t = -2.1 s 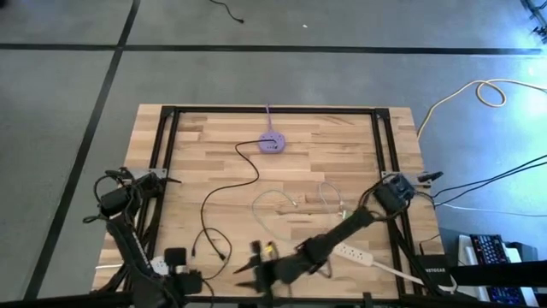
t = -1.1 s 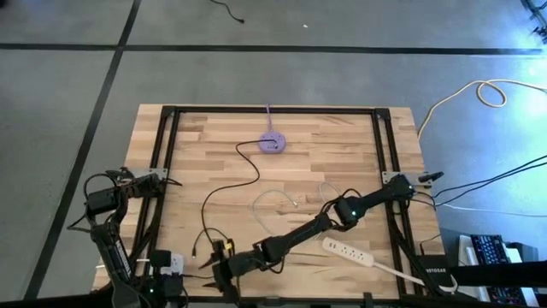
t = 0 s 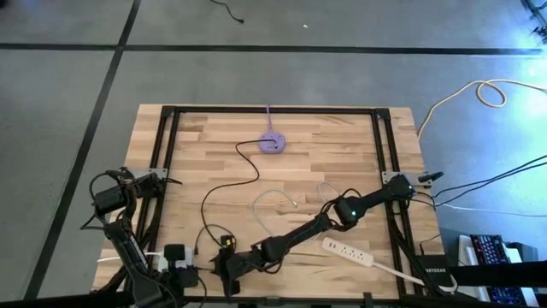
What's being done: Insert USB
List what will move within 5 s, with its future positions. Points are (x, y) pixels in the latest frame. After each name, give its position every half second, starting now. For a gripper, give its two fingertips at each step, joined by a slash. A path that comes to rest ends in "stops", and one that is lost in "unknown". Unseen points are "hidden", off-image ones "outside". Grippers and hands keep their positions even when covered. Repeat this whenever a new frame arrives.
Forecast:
short black USB cable: (215, 246) (215, 246) (215, 247) (215, 248) (220, 244) (228, 238) (240, 228) (251, 219) (263, 210) (273, 204) (275, 203)
robot's left gripper: (185, 259)/(185, 280) (185, 259)/(185, 280) (185, 259)/(185, 280) (186, 260)/(186, 281) (188, 261)/(188, 282) (189, 260)/(189, 281) (190, 255)/(193, 277) (191, 258)/(195, 281) (221, 248)/(223, 270) (245, 207)/(248, 228) (262, 144)/(266, 161)
robot's right gripper: (210, 270)/(210, 262) (212, 270)/(211, 270) (211, 274)/(211, 274) (206, 273)/(206, 273) (227, 256)/(227, 256) (233, 261)/(233, 261) (226, 253)/(226, 253) (231, 250)/(231, 250) (277, 218)/(277, 216) (288, 196)/(291, 180) (281, 152)/(284, 140)

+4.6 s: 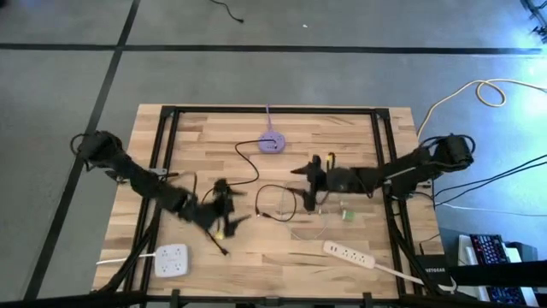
long black USB cable: (232, 186) (233, 180) (234, 175) stops
robot's left gripper: (249, 191)/(253, 211) (261, 138)/(265, 154) (275, 139)/(277, 154) (272, 135)/(274, 151) (274, 137)/(276, 152) (273, 137)/(275, 152) (272, 138)/(274, 153) (271, 138)/(274, 154) (275, 141)/(276, 156) (277, 134)/(279, 146) (276, 140)/(277, 152)
robot's right gripper: (287, 188)/(290, 174) (281, 148)/(283, 136) (274, 154)/(273, 144) (280, 151)/(279, 141) (279, 151)/(278, 145) (281, 150)/(281, 146) (278, 148)/(278, 146) (277, 150)/(277, 148) (280, 150)/(280, 149) (281, 153)/(280, 152) (279, 155)/(279, 154)

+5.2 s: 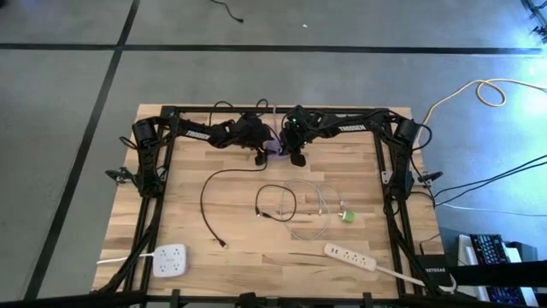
robot's left gripper: (274, 139)/(276, 150) (273, 141)/(275, 153) (277, 146)/(277, 157) (275, 149)/(275, 160) (274, 153)/(275, 164) (275, 154)/(275, 165) (274, 154)/(275, 165) (275, 154)/(275, 165) (276, 152)/(276, 164) (284, 153)/(284, 166) (292, 169)/(291, 185)
robot's right gripper: (279, 156)/(278, 154) (276, 158)/(276, 156) (274, 164)/(274, 162) (274, 164)/(273, 162) (275, 163)/(275, 161) (276, 161)/(275, 160) (275, 159)/(275, 158) (276, 154)/(276, 153) (281, 154)/(281, 144) (299, 150)/(303, 136) (306, 177)/(307, 160)

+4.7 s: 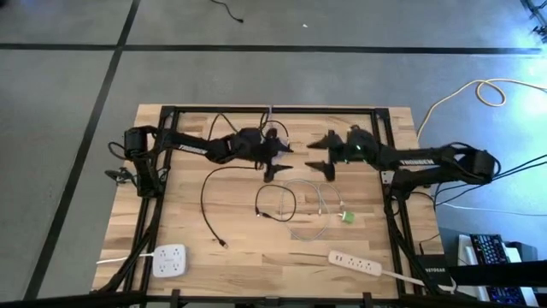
robot's left gripper: (295, 155)/(294, 169) (283, 170)/(282, 186) (274, 170)/(273, 185) (274, 172)/(273, 185) (274, 178)/(274, 178) (273, 177)/(273, 178) (233, 162)/(233, 162) (220, 161)/(220, 161) (211, 161)/(211, 161) (211, 167)/(211, 168) (211, 167)/(211, 167)
robot's right gripper: (305, 165)/(307, 150) (306, 183)/(306, 164) (305, 183)/(304, 165) (305, 185)/(303, 169) (304, 179)/(304, 178) (305, 181)/(305, 181) (321, 174)/(321, 174) (329, 169)/(329, 169) (332, 172)/(332, 172) stops

